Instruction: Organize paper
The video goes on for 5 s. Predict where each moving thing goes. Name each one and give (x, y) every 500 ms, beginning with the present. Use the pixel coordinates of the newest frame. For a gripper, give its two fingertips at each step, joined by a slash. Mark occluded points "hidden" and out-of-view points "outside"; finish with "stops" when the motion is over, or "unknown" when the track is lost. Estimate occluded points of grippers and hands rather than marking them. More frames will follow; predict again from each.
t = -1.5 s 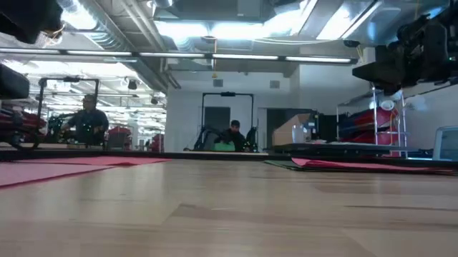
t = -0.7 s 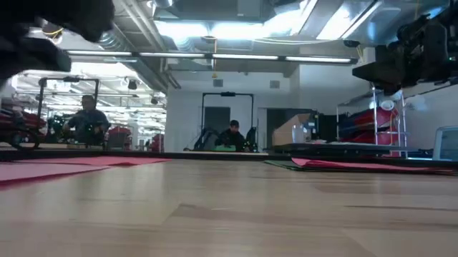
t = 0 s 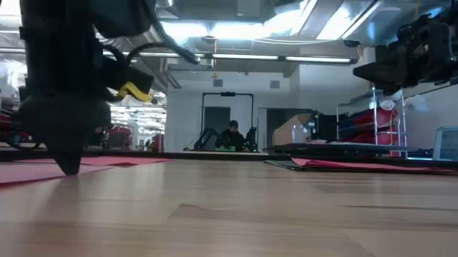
pink paper sheet: (32, 172) (36, 172) (40, 173) stops
left gripper: (73, 176)/(69, 174) (125, 158)/(121, 157) (178, 141)/(173, 139) (238, 123)/(233, 121) (305, 110)/(301, 110) (287, 120)/(284, 118) (280, 93)/(278, 91) (267, 104)/(266, 102) (267, 105)/(266, 103) stops
right gripper: (353, 73)/(354, 71) (352, 80)/(353, 78) (351, 87)/(353, 84) (351, 96)/(349, 93) (353, 112)/(336, 113) (348, 132)/(325, 141) (329, 134)/(317, 143) (322, 148)/(315, 152) (326, 164)/(322, 158) (323, 168)/(321, 161) (317, 165)/(317, 161)

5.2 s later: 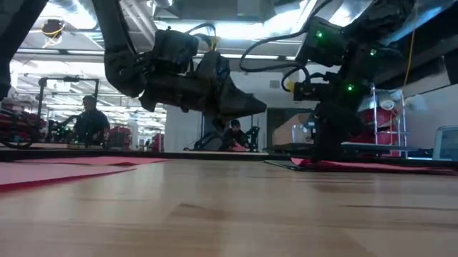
red paper sheet: (354, 164) (353, 163) (351, 162) (345, 159) (312, 149) (279, 139) (240, 136) (196, 137) (152, 138) (149, 150) (155, 162)
left gripper: (267, 109)/(266, 106) (267, 109)/(266, 106) (267, 107)/(266, 104) (268, 97)/(266, 94) (236, 66)/(234, 64) (204, 36)/(202, 34) (182, 19)/(180, 17) (167, 11)/(164, 9) (151, 2)/(148, 2) (147, 5)/(144, 3) (144, 7)/(142, 5)
right gripper: (314, 163)/(315, 161) (313, 161)/(314, 159) (310, 157)/(312, 155) (301, 146)/(303, 144) (268, 125)/(270, 123) (234, 104)/(237, 102) (197, 95)/(200, 93) (159, 94)/(161, 92) (120, 94)/(122, 92) (121, 97)/(120, 92) (148, 107)/(145, 100)

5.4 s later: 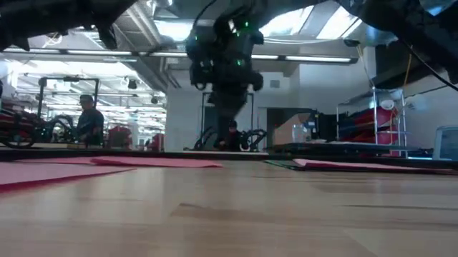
red paper sheet: (155, 162) (150, 162) (142, 162) (132, 161) (132, 161) (132, 161) (131, 161) (125, 161) (119, 161) (116, 161) (114, 161)
right gripper: (223, 133)/(220, 131) (219, 154)/(218, 151) (211, 162)/(212, 160) (200, 155)/(202, 154) (199, 158)/(201, 156) (205, 163)/(206, 160) (199, 165)/(200, 163) (194, 165)/(194, 162) (188, 164)/(188, 162) (178, 164)/(178, 162) (172, 163)/(171, 161)

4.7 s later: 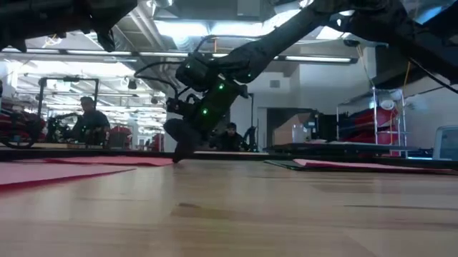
red paper sheet: (114, 161) (113, 161) (116, 161) (110, 161) (98, 161) (97, 161) (94, 161) stops
right gripper: (175, 163)/(175, 161) (170, 163)/(169, 161) (175, 156)/(175, 154) (164, 163)/(163, 161) (155, 157)/(155, 155) (157, 164)/(156, 162) (150, 167)/(147, 164) (141, 162)/(139, 159) (147, 159)/(145, 157) (141, 164)/(139, 162) (139, 163)/(136, 161)

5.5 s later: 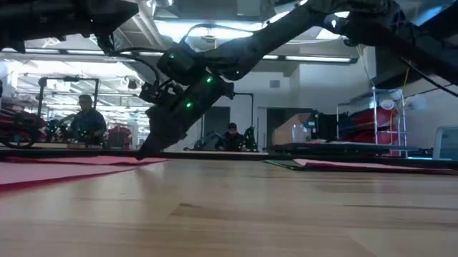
right gripper: (138, 161)/(136, 158) (136, 163)/(133, 161) (133, 166)/(131, 163) (147, 162)/(146, 160) (161, 158)/(160, 156) (159, 157)/(158, 155) (151, 164)/(149, 162) (148, 161)/(147, 158) (154, 146)/(152, 144) (159, 131)/(157, 129) (183, 127)/(181, 124)

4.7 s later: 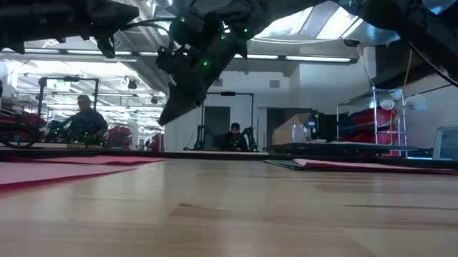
left gripper: (139, 14)/(137, 10) (137, 9)/(135, 6) (135, 4)/(133, 3) (135, 1)/(132, 1) (138, 7)/(136, 4) (141, 18)/(138, 9) (142, 24)/(140, 14) (143, 26)/(140, 16) (143, 26)/(140, 16) (143, 29)/(141, 19) (143, 30)/(141, 21)
right gripper: (161, 126)/(159, 123) (198, 128)/(196, 125) (235, 130)/(232, 127) (273, 133)/(269, 130) (311, 141)/(307, 138) (328, 149)/(320, 142) (330, 156)/(323, 150) (332, 168)/(327, 158) (329, 168)/(325, 160) stops

